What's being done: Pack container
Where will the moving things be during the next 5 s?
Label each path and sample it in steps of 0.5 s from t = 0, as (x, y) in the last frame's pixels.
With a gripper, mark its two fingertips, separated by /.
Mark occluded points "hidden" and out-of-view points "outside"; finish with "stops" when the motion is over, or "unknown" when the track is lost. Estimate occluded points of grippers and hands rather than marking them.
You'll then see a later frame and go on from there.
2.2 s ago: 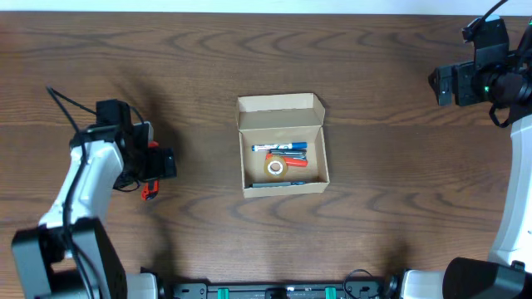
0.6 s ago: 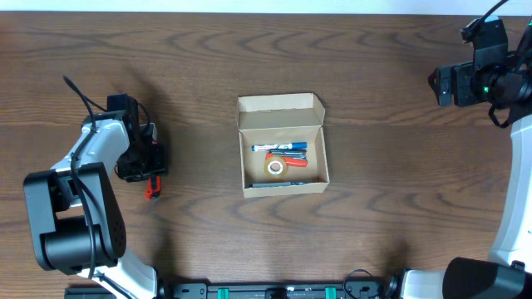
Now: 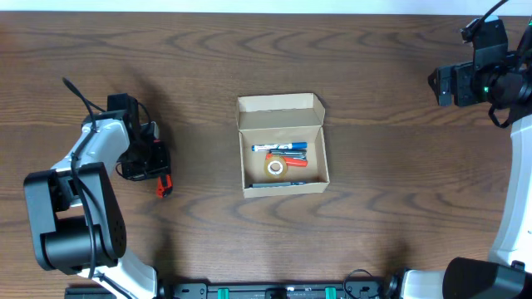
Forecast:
red utility knife: (160, 169) (207, 108) (272, 123) (277, 141) (278, 158) (274, 172) (277, 177) stops
roll of clear tape: (276, 168) (276, 168) (276, 168) (276, 168) (275, 167) (272, 164) hidden (260, 160) stops
robot's left gripper: (164, 171)/(168, 171) (208, 112)/(212, 114) (276, 131)/(277, 137) (285, 145)/(285, 150) (280, 163)/(280, 167) (274, 160)/(275, 177) (280, 128)/(287, 164) (239, 91)/(257, 109) (176, 71)/(176, 71) (189, 133)/(189, 133) (201, 140)/(201, 141)
robot's right gripper: (431, 79)/(478, 69) (431, 79)/(478, 69) (431, 79)/(478, 69) (431, 78)/(478, 68) (431, 78)/(478, 68) (431, 78)/(478, 68) (431, 78)/(479, 68) (442, 75)/(442, 75) (392, 85)/(392, 85) (373, 108)/(373, 108) (356, 139)/(356, 139)

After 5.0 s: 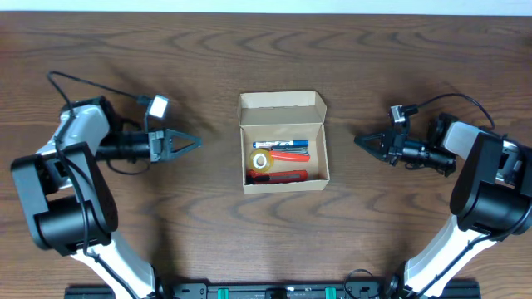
cardboard box with hinged lid: (283, 143) (283, 143) (283, 143) (283, 143) (283, 143) (283, 143) (283, 143) (283, 134) (282, 127) (284, 138) (286, 158)
robot's left gripper: (201, 140)/(201, 141) (214, 123)/(214, 123) (222, 132)/(222, 132) (228, 130)/(228, 130) (230, 122)/(230, 122) (236, 124)/(237, 124) (237, 124)/(237, 124) (240, 125)/(241, 125) (242, 125)/(242, 124) (241, 114)/(241, 114) (242, 120)/(243, 120)
robot's right gripper: (356, 139)/(356, 139) (341, 126)/(341, 126) (336, 124)/(336, 124) (336, 122)/(336, 122) (330, 125)/(330, 125) (323, 124)/(323, 124) (316, 124)/(316, 124) (314, 110)/(314, 110) (315, 99)/(315, 99) (315, 94)/(315, 94) (314, 94)/(314, 94)

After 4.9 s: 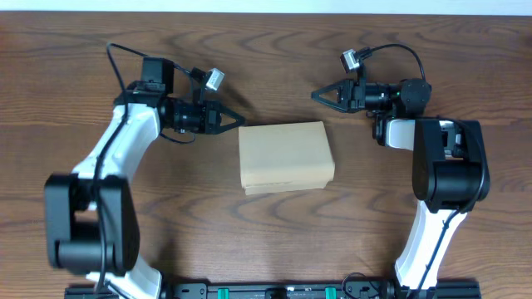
robot's left gripper: (244, 121)/(245, 121) (219, 130)/(220, 130) (193, 132)/(196, 133) (185, 133)/(190, 134) (145, 128)/(157, 129) (139, 127)/(150, 128) (139, 127)/(150, 128) (139, 127)/(150, 128) (139, 127)/(150, 128) (139, 126)/(155, 128) (150, 125)/(182, 134)
robot's right gripper: (313, 96)/(313, 96) (306, 90)/(306, 90) (341, 51)/(341, 45) outside outside (320, 96)/(333, 88) (292, 145)/(292, 145) (278, 156)/(278, 156) (283, 168)/(283, 168) (281, 149)/(281, 149) (346, 83)/(380, 82)

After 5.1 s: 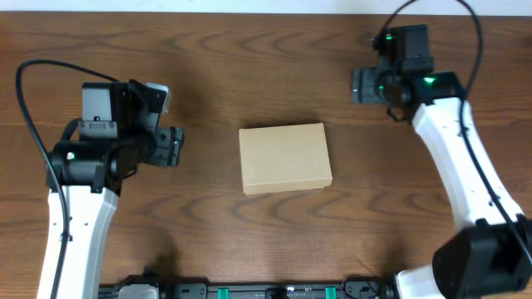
robot's left gripper: (151, 126)/(183, 136) (114, 162)/(164, 167) (113, 151)/(162, 154) (107, 152)/(158, 157) (112, 167)/(161, 173) (115, 174)/(163, 181) stops
robot's right gripper: (354, 84)/(390, 84) (384, 96)/(431, 96) (379, 148)/(426, 148) (379, 156)/(426, 157) (379, 157)/(426, 158) (379, 157)/(426, 158) (380, 154)/(427, 156) (389, 146)/(445, 141) (373, 160)/(423, 154) (364, 170)/(409, 164) (363, 171)/(408, 163)

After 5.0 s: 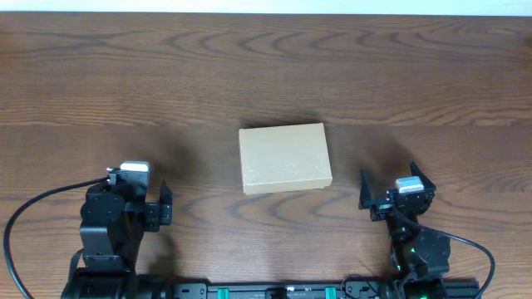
robot's left gripper: (115, 175)/(163, 181) (115, 175)/(163, 181) (115, 175)/(163, 181) (119, 155)/(171, 166) (116, 153)/(168, 159) (121, 164)/(168, 167) (127, 166)/(173, 170) stops

